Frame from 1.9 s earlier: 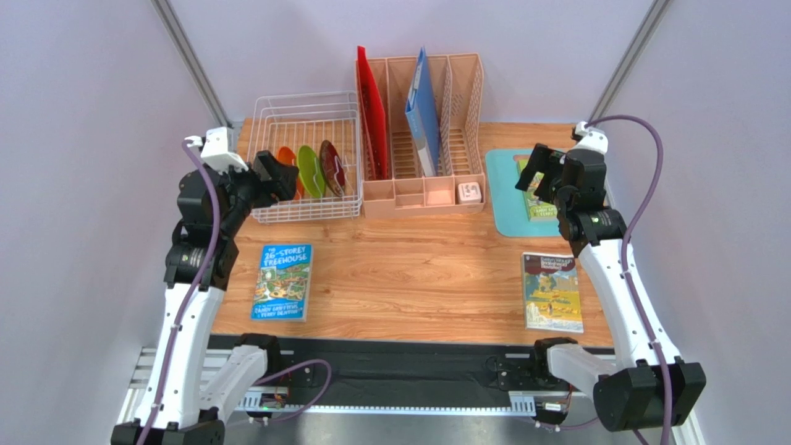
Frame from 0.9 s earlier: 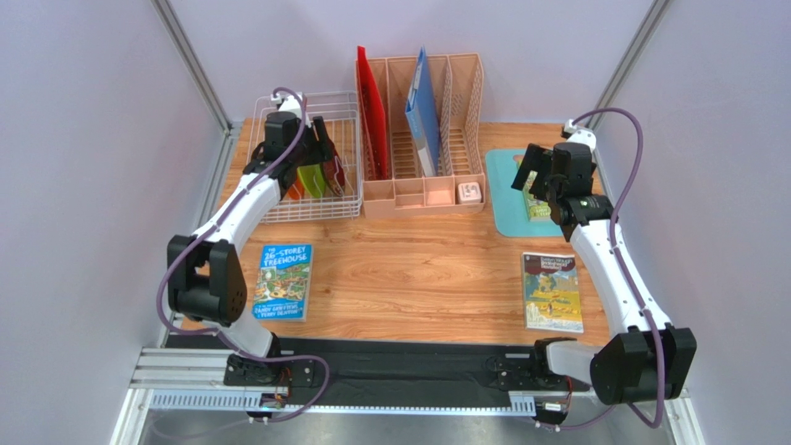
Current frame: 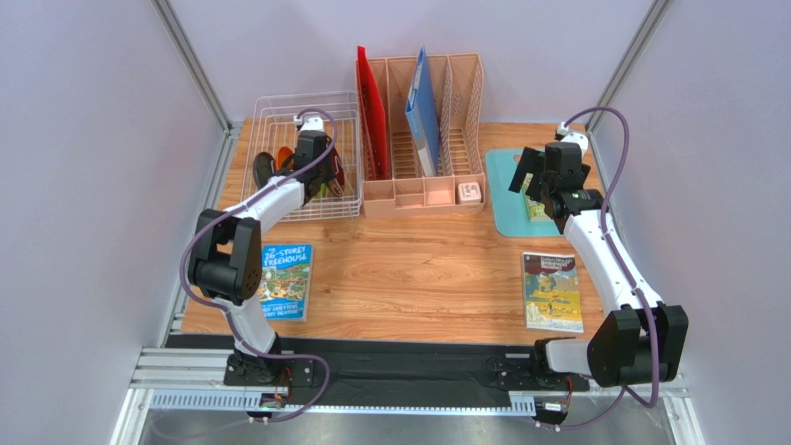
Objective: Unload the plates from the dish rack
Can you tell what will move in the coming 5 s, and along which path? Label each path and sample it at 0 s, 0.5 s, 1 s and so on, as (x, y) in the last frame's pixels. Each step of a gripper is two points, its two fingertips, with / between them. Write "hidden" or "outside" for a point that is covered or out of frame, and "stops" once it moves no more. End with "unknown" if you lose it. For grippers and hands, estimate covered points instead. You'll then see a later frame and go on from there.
dark red floral plate: (332, 167) hidden hidden (368, 208) (386, 234) (403, 236) (407, 235) (403, 241) (416, 253) (420, 264) (424, 268)
left gripper: (334, 173)/(321, 177) (336, 178)/(327, 181) (329, 176)/(322, 178) (345, 196)/(340, 202) (370, 232)/(366, 236) (387, 235)/(384, 238) (390, 234)/(387, 239) (394, 238)/(380, 247) (363, 223)/(348, 240) (341, 226)/(300, 233) (336, 226)/(284, 228)
right gripper: (509, 189)/(531, 200) (509, 190)/(531, 201) (510, 191)/(532, 202) (488, 204)/(514, 219) (456, 233)/(481, 245) (430, 241)/(450, 251) (423, 239)/(430, 245) (422, 243)/(427, 248) (434, 253)/(438, 258) (437, 263)/(441, 268) (443, 268)/(452, 276)

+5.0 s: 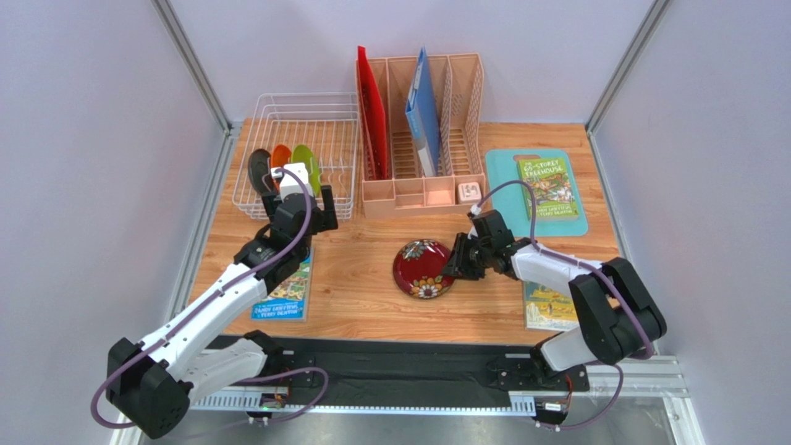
lime green plate: (304, 171) (304, 171) (304, 171) (307, 172) (309, 172) (307, 159) (341, 192) (394, 235) (403, 240) (428, 246) (429, 263)
left gripper: (336, 226)/(284, 229) (325, 216)/(272, 218) (319, 181)/(283, 184) (311, 175)/(294, 179) (305, 177)/(296, 180) (300, 172)/(294, 176) (321, 195)/(317, 202) (371, 230)/(368, 235) (378, 234)/(374, 240) (360, 222)/(343, 240) (329, 232)/(279, 235)
right gripper: (442, 268)/(451, 276) (458, 267)/(477, 274) (476, 258)/(494, 265) (476, 259)/(494, 268) (476, 261)/(494, 268) (477, 260)/(495, 267) (455, 244)/(474, 258) (423, 234)/(442, 246) (419, 239)/(424, 244) (444, 247)/(447, 252) (444, 261)/(448, 266)

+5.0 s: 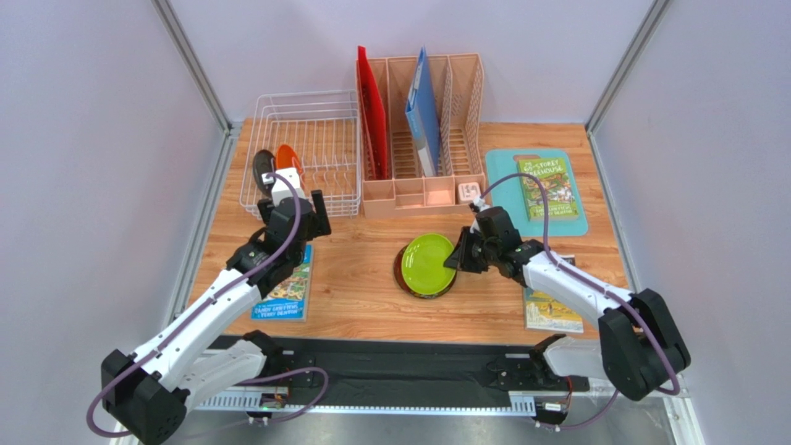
orange plate: (289, 171) (289, 171) (289, 171) (289, 171) (291, 171) (292, 171) (287, 160) (294, 156) (369, 218) (401, 238) (408, 241)
left gripper: (329, 232)/(279, 235) (331, 233)/(276, 234) (328, 225)/(271, 225) (313, 193)/(265, 198) (303, 177)/(277, 183) (297, 177)/(286, 180) (290, 175)/(283, 178) (289, 175)/(282, 178) (351, 221)/(347, 225) (380, 237)/(376, 242) (391, 238)/(378, 249)
right gripper: (444, 261)/(447, 266) (441, 264)/(455, 269) (448, 266)/(468, 269) (456, 264)/(477, 266) (456, 262)/(477, 263) (455, 261)/(476, 262) (457, 262)/(478, 263) (458, 255)/(479, 261) (438, 241)/(459, 254) (423, 241)/(442, 250) (426, 240)/(433, 246)

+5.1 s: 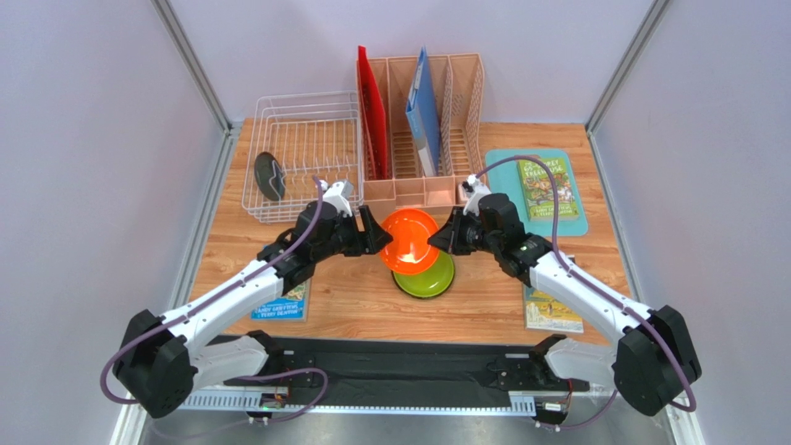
orange plate: (409, 241) (422, 256) (425, 262) stops
left gripper: (393, 237)/(377, 251) (352, 241)/(310, 248) (340, 241)/(283, 242) (329, 227)/(271, 227) (304, 198)/(251, 205) (295, 178)/(252, 189) (286, 176)/(259, 184) (279, 181)/(265, 186) (276, 184)/(268, 187) (273, 183)/(266, 185) (284, 183)/(278, 187)
right gripper: (428, 240)/(431, 245) (440, 254)/(444, 259) (439, 263)/(453, 268) (440, 267)/(462, 270) (443, 263)/(467, 265) (441, 257)/(465, 259) (443, 254)/(467, 255) (444, 253)/(467, 255) (444, 254)/(467, 256) (447, 258)/(470, 259) (450, 252)/(473, 256)

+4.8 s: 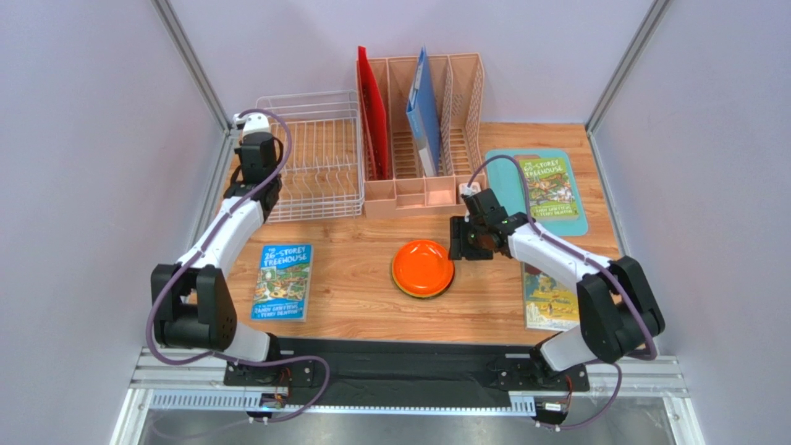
dark grey-blue plate: (268, 161) (316, 186) (380, 227) (411, 248) (408, 248) (415, 253) (422, 260) (421, 262) stops
left gripper: (273, 177)/(266, 179) (308, 195)/(304, 203) (365, 232)/(361, 237) (396, 249)/(392, 254) (399, 244)/(385, 254) (382, 236)/(364, 250) (352, 247)/(312, 250) (340, 252)/(283, 255) (338, 254)/(280, 255) (338, 255)/(280, 255) (341, 249)/(282, 247)
right gripper: (450, 258)/(472, 260) (451, 237)/(473, 250) (427, 239)/(447, 250) (420, 242)/(439, 252) (424, 245)/(432, 251) (432, 251)/(436, 255) (438, 257)/(442, 261) (435, 257)/(442, 262) (439, 258)/(454, 263) (452, 257)/(475, 264) (480, 248)/(521, 262)

